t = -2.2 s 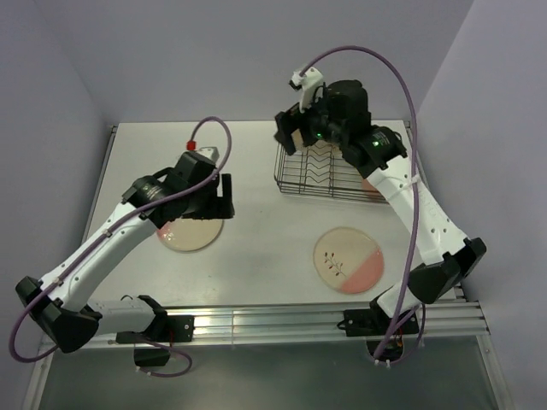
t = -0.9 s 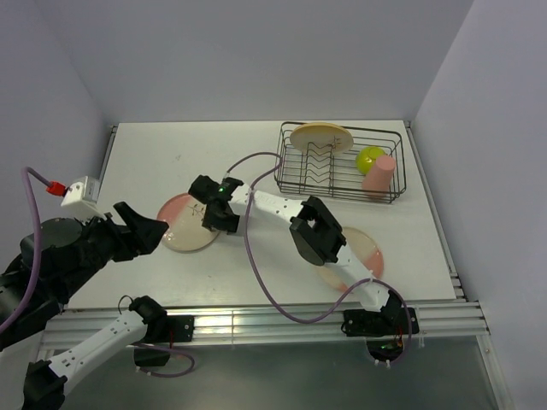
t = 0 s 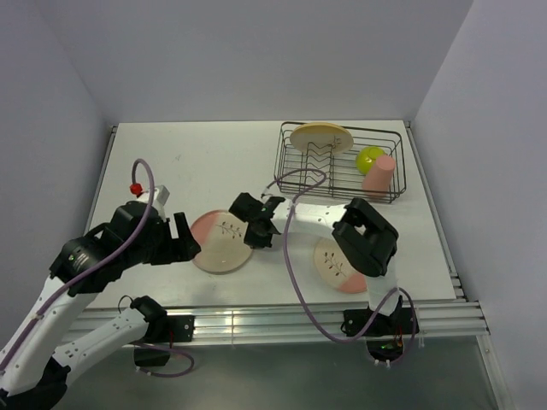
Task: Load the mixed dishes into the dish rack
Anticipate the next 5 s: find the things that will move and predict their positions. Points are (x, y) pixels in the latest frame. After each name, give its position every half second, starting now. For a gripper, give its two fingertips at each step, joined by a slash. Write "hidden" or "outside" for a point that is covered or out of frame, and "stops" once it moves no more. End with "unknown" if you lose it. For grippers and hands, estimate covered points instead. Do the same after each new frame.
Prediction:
cream and pink plate with twig pattern: (220, 242) (218, 248) (209, 252) (206, 253) (206, 254) (206, 254) (212, 250) (225, 239) (232, 231) stops
robot's left gripper: (173, 250)/(200, 247) (206, 264)/(228, 262) (210, 267)/(232, 265) (213, 261)/(236, 260) (215, 252)/(237, 252) (225, 253)/(244, 255) (238, 254)/(239, 254) (243, 247)/(243, 247) (257, 224)/(257, 224) (257, 218)/(257, 218) (261, 214)/(261, 214)
robot's right gripper: (255, 246)/(255, 246) (259, 250)/(259, 250) (242, 253)/(242, 253) (231, 246)/(255, 249) (322, 171)/(346, 186) (337, 178)/(360, 193) (349, 180)/(371, 196) (338, 188)/(361, 206) (322, 215)/(341, 230) (269, 231)/(289, 235) (238, 244)/(259, 245)

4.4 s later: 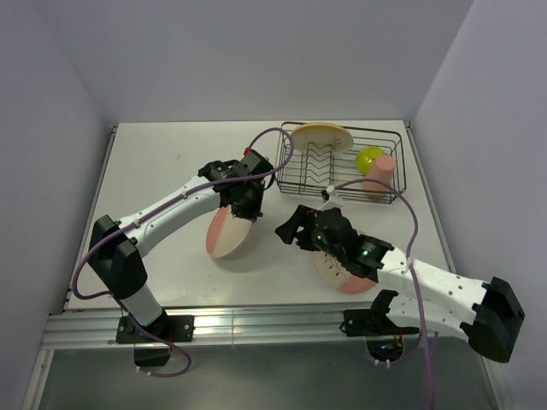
cream and pink plate with twig pattern: (231, 229) (232, 228) (233, 227) (235, 226) (245, 229) (257, 241) (268, 239) (298, 176) (322, 132) (324, 141) (323, 146)
robot's left gripper: (255, 219)/(255, 219) (261, 214)/(261, 214) (262, 215)/(262, 215) (258, 217)/(258, 217) (251, 213)/(269, 212) (221, 197)/(249, 194) (184, 199)/(212, 194) (190, 206)/(218, 203) (193, 207)/(222, 205) (194, 205)/(223, 204) (188, 202)/(217, 199)
robot's right gripper: (277, 229)/(296, 234) (240, 245)/(262, 246) (229, 238)/(250, 240) (234, 239)/(238, 240) (252, 239)/(256, 240) (273, 241)/(277, 241) (281, 235)/(285, 233) (299, 163)/(303, 160) (327, 134)/(330, 130) (329, 134)/(331, 130) (324, 135)/(326, 131)

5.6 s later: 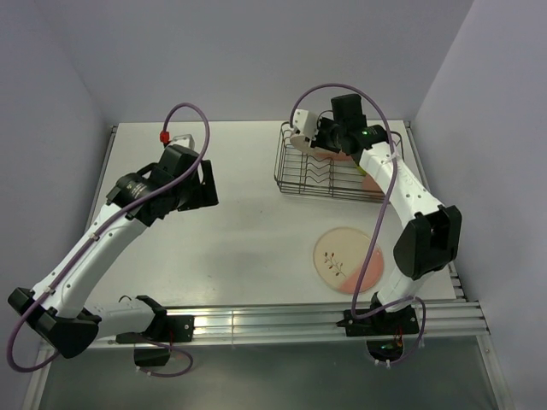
cream and pink plate with twig pattern: (349, 260) (349, 260) (349, 260) (349, 260) (349, 260) (349, 260) (349, 260) (309, 249) (278, 242) stops
robot's left gripper: (185, 201)/(214, 196) (183, 201)/(211, 195) (212, 210)/(237, 207) (235, 222)/(257, 222) (278, 242)/(298, 247) (305, 243)/(322, 248) (314, 244)/(317, 245) (275, 243)/(275, 243) (216, 235)/(240, 240) (261, 234)/(281, 245) (285, 259)/(300, 273)
robot's right gripper: (323, 139)/(325, 135) (320, 142)/(321, 138) (313, 143)/(319, 127) (307, 125)/(330, 105) (341, 139)/(372, 148) (362, 175)/(389, 191) (367, 183)/(397, 197) (354, 185)/(382, 199) (340, 188)/(366, 202) (340, 188)/(365, 203) (347, 191)/(373, 207)

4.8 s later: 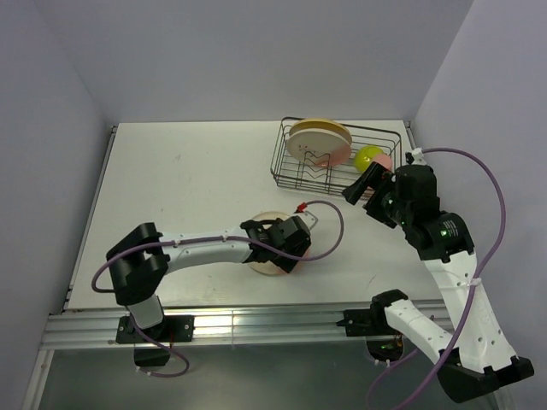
cream and pink plate with twig pattern: (276, 243) (274, 243) (273, 243) (265, 241) (258, 239) (257, 240) (255, 241) (252, 241) (252, 235) (255, 199) (277, 147)
robot's left gripper: (275, 249)/(291, 262) (287, 261)/(300, 276) (294, 250)/(305, 261) (294, 251)/(294, 251) (282, 256)/(282, 256) (276, 256)/(276, 256) (273, 256)/(273, 256) (268, 255)/(268, 255) (252, 238)/(269, 250) (189, 181)/(214, 183) (208, 191)/(233, 194)
robot's right gripper: (345, 191)/(370, 207) (348, 192)/(373, 208) (346, 193)/(372, 208) (346, 194)/(371, 210) (327, 214)/(349, 232) (305, 230)/(318, 251) (268, 223)/(282, 241) (257, 239)/(258, 241) (253, 231)/(255, 233) (259, 207)/(262, 207) (295, 123)/(298, 120)

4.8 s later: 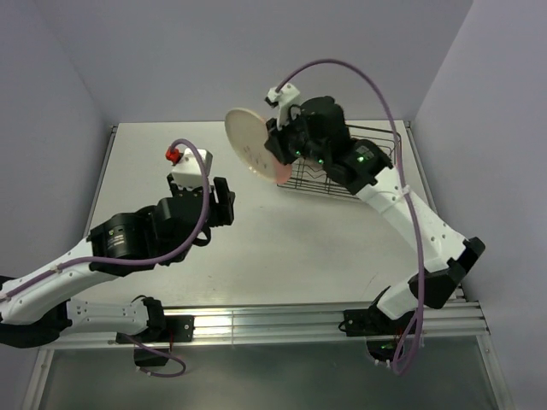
cream and pink plate with twig pattern: (258, 146) (316, 148) (320, 153) (317, 153) (315, 151) (316, 151) (317, 155) stops
robot's left gripper: (208, 190)/(233, 193) (203, 191)/(229, 194) (206, 190)/(231, 193) (203, 186)/(228, 188) (201, 184)/(230, 186) (200, 183)/(229, 185) (198, 182)/(227, 184) (196, 179)/(225, 180) (193, 177)/(223, 179) (194, 183)/(223, 185) (198, 198)/(225, 202)
robot's right gripper: (266, 144)/(270, 141) (323, 144)/(325, 141) (326, 150)/(327, 146) (320, 154)/(321, 150) (319, 146)/(319, 143) (321, 146)/(322, 143) (320, 153)/(320, 150) (319, 157)/(320, 152) (317, 154)/(323, 139) (307, 147)/(327, 125) (302, 170)/(331, 164)

